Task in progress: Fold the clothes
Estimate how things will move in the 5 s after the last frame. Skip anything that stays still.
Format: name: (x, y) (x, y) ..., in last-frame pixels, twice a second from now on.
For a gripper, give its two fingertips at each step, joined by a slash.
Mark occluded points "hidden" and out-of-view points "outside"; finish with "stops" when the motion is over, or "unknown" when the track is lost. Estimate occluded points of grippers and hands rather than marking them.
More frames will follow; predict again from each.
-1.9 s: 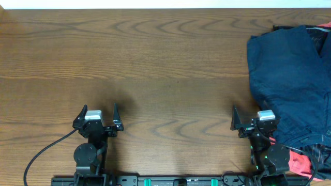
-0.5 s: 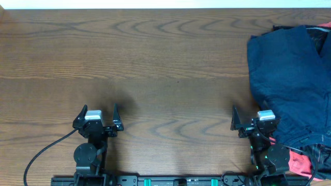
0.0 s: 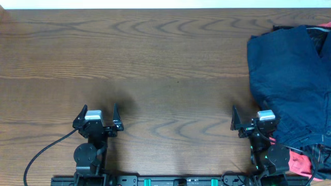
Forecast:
navy blue shorts: (294, 85) (294, 85) (294, 85) (294, 85) (294, 85) (293, 84) (270, 83) (243, 88) (234, 87) stops
robot's left gripper: (87, 106)/(115, 105) (88, 109)/(115, 107) (86, 110)/(115, 109) (90, 115)/(116, 109) (90, 115)/(116, 109) (90, 115)/(116, 109) (90, 115)/(116, 109) (90, 115)/(116, 109) (98, 114)/(123, 108) (127, 115)/(148, 108) (162, 115)/(179, 111)
robot's right gripper: (234, 105)/(263, 101) (236, 105)/(265, 102) (240, 99)/(270, 96) (245, 105)/(273, 106) (264, 118)/(272, 119) (270, 112)/(270, 112) (215, 82)/(215, 82) (174, 93)/(174, 93) (176, 83)/(195, 76) (226, 84)/(252, 85) (237, 86)/(265, 89)

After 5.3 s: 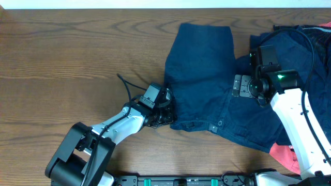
navy blue shorts: (234, 88) (178, 78) (172, 77) (168, 76) (167, 77) (163, 77) (159, 75) (157, 76) (154, 79) (157, 77) (160, 74)
robot's left gripper: (176, 118)/(177, 118) (110, 65)/(121, 62) (126, 117)/(147, 108) (146, 140)/(165, 128) (155, 139)/(156, 138) (134, 134)/(135, 134) (122, 126)/(122, 125) (122, 128)/(122, 128) (125, 138)/(125, 138) (140, 151)/(141, 151) (122, 111)/(122, 111)
robot's right gripper: (238, 87)/(265, 91) (239, 88)/(267, 92) (240, 92)/(268, 95) (241, 92)/(270, 96) (241, 92)/(270, 96) (244, 100)/(272, 105) (219, 119)/(239, 133) (221, 116)/(226, 122) (228, 110)/(228, 110) (253, 76)/(253, 76) (220, 23)/(220, 23)

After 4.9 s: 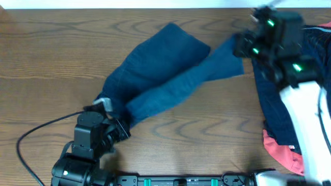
navy blue shorts: (162, 74) (155, 75) (150, 72) (149, 73) (147, 73) (144, 74) (143, 74) (150, 78) (164, 84) (167, 86) (167, 89)
robot's left gripper: (128, 116)/(128, 116) (111, 105)/(112, 104) (98, 103)/(105, 93) (90, 80)/(99, 70) (99, 80)/(109, 73) (89, 94)/(98, 87) (90, 96)/(99, 88) (95, 93)/(104, 87) (106, 115)/(123, 101) (114, 112)/(130, 99) (126, 118)/(126, 118)
robot's right gripper: (233, 33)/(233, 33) (186, 22)/(186, 22) (171, 20)/(173, 19) (180, 34)/(202, 29) (198, 56)/(217, 56) (190, 60)/(207, 60) (186, 57)/(199, 57) (206, 64)/(206, 64) (225, 78)/(227, 79) (229, 65)/(241, 68) (220, 67)/(220, 67)

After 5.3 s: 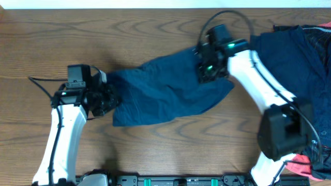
navy blue shorts: (167, 90) (155, 91) (154, 94) (156, 92) (160, 92) (164, 93) (168, 93) (173, 93) (175, 93) (177, 95) (173, 102)
robot's left gripper: (120, 99)/(120, 99) (121, 94)/(121, 93) (122, 84)/(122, 84) (120, 84)/(120, 83) (123, 79)/(124, 79) (156, 75)/(157, 75) (171, 78)/(177, 76) (155, 71)/(165, 68) (146, 75)/(156, 72) (146, 99)/(155, 97) (150, 128)/(156, 127)
robot's right gripper: (197, 80)/(197, 80) (152, 110)/(152, 110) (148, 109)/(148, 109) (191, 81)/(191, 81) (195, 90)/(195, 90) (190, 93)/(190, 93) (189, 95)/(189, 95) (212, 76)/(217, 75) (187, 96)/(190, 95) (194, 119)/(199, 117) (199, 87)/(206, 85)

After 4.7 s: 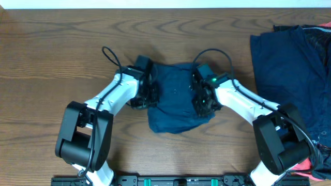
navy blue shorts: (178, 97) (169, 105) (169, 105) (169, 107) (171, 108) (173, 105) (171, 103) (162, 92) (129, 79) (73, 68) (68, 70)
robot's left gripper: (151, 108)/(155, 107) (147, 133)/(158, 131) (129, 78)/(149, 75) (128, 90)/(143, 89) (134, 115)/(146, 113) (130, 94)/(153, 89) (143, 99)/(163, 94) (160, 95)/(160, 95) (97, 67)/(98, 67) (52, 77)/(53, 75) (45, 89)/(57, 69)
robot's right gripper: (199, 110)/(206, 108) (200, 84)/(208, 82) (200, 95)/(209, 93) (192, 122)/(201, 119) (196, 92)/(207, 90) (196, 95)/(209, 92) (196, 96)/(210, 94) (197, 98)/(211, 96) (209, 90)/(225, 88) (211, 93)/(226, 91) (208, 94)/(229, 91)

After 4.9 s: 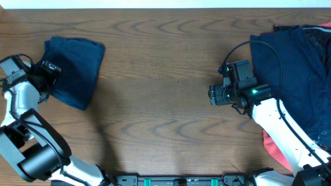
robot's left gripper: (47, 89)/(58, 69) (31, 80)/(46, 58) (108, 72)/(133, 69) (102, 89)/(131, 91) (95, 106)/(126, 110) (95, 106)/(125, 110) (95, 106)/(125, 110) (94, 107)/(125, 110) (94, 107)/(125, 110) (94, 107)/(125, 110) (84, 115)/(114, 114)
robot's right gripper: (209, 93)/(228, 91) (206, 92)/(230, 89) (214, 74)/(238, 74) (245, 83)/(272, 87) (268, 106)/(300, 113) (260, 129)/(291, 137) (261, 126)/(293, 134) (249, 102)/(279, 103) (243, 102)/(272, 103) stops

